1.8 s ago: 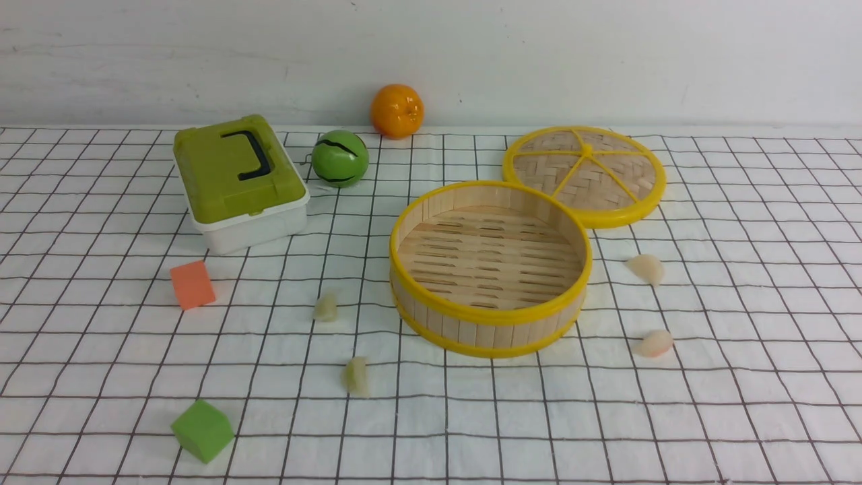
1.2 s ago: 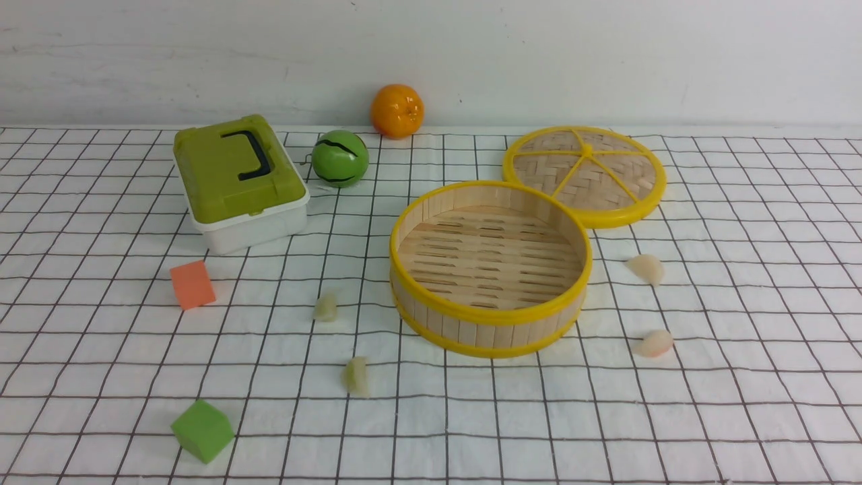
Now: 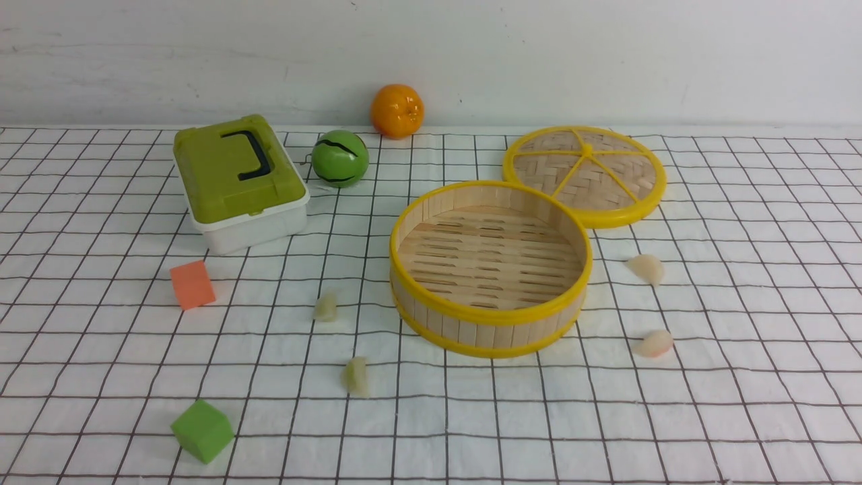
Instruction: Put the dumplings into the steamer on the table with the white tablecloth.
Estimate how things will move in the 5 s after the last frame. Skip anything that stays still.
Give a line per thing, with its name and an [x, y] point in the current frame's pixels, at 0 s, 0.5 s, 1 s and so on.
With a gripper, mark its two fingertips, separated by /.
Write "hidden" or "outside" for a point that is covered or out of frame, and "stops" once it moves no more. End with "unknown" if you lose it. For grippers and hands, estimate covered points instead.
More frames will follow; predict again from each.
pale green dumpling: [326, 307] [326, 307] [326, 307] [326, 307] [326, 307] [326, 307] [324, 308] [376, 273] [450, 237] [450, 247] [451, 248]
robot's left gripper: outside outside outside [159, 188]/[159, 188] [308, 275]/[308, 275] [309, 288]/[345, 286] [322, 308]/[339, 307] [350, 226]/[366, 224] [451, 238]/[466, 238] [441, 239]/[473, 240] [337, 142]/[377, 144]
robot's right gripper: outside outside outside outside [853, 428]/[855, 428] [830, 433]/[832, 432] [828, 432]/[831, 431] [825, 429]/[829, 429] [819, 425]/[824, 424] stops

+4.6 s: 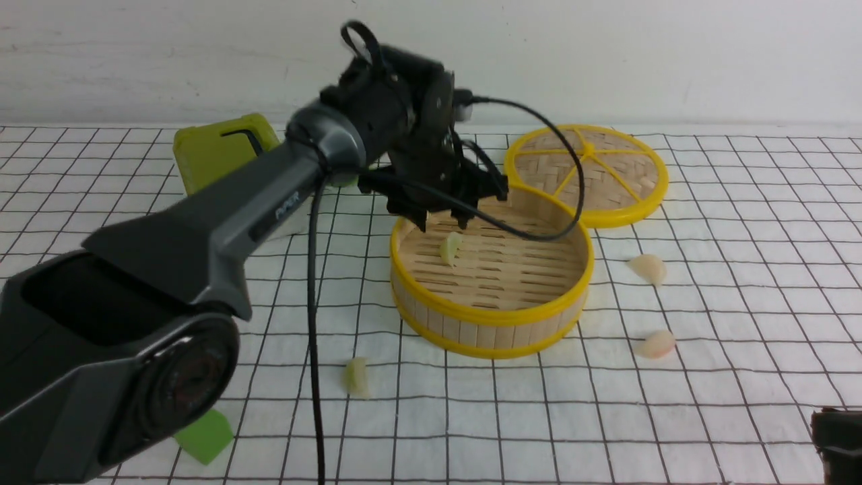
pale green dumpling: [357, 376] [357, 376] [357, 376] [347, 379] [439, 233] [467, 243] [474, 252] stops
robot's left gripper: [434, 214]/[471, 215] [323, 236]/[362, 239] [339, 348]/[374, 350] [348, 366]/[369, 368] [435, 174]/[453, 173] [478, 231]/[493, 235] [475, 230]/[503, 237] outside [243, 137]/[243, 137] [20, 448]/[20, 448] outside
robot's right gripper: [817, 424]/[823, 424] [816, 425]/[823, 425] [816, 425]/[823, 424] [815, 425]/[824, 424] [814, 424]/[825, 423] [810, 424]/[822, 423] [811, 423]/[824, 422] [756, 381]/[797, 378] [659, 269]/[695, 267] [630, 264]/[661, 258] [640, 270]/[658, 266]

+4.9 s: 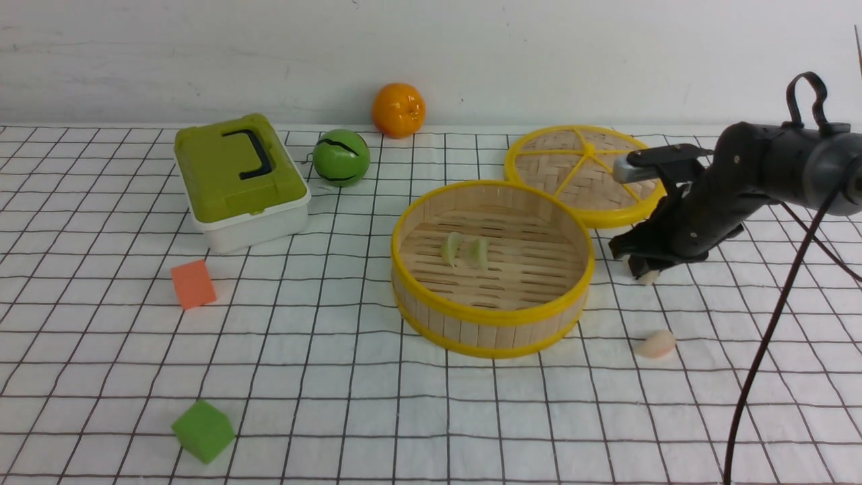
cream white dumpling: [648, 271] [583, 210] [513, 257] stops
pinkish white dumpling: [655, 345] [655, 345] [655, 345] [655, 345] [655, 345] [660, 350] [659, 365] [657, 375] [656, 377] [655, 382] [644, 343]
robot's right gripper: [636, 270]/[653, 266] [572, 202]/[588, 201] [506, 242]/[521, 238] [505, 245]/[541, 242] [659, 303]/[702, 307] [652, 338]/[682, 344] [653, 342]/[659, 343] [660, 354]/[668, 355] [646, 364]/[688, 370] [643, 378]/[669, 384] [642, 391]/[661, 391]

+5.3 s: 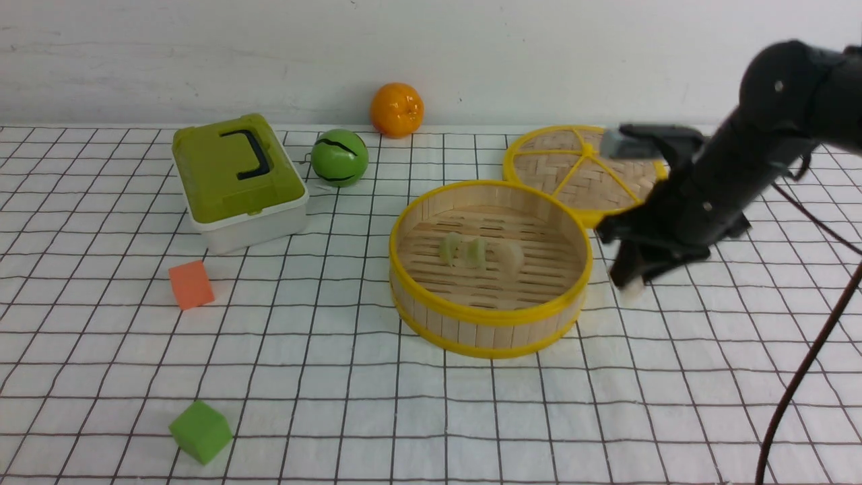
pinkish white dumpling: [632, 283] [550, 244] [539, 259] stops
robot's right gripper: [619, 285]/[637, 284] [539, 260]/[555, 258] [549, 191]/[582, 186] [756, 85]/[756, 85] [777, 424]/[778, 423] [861, 443]/outside outside outside stops

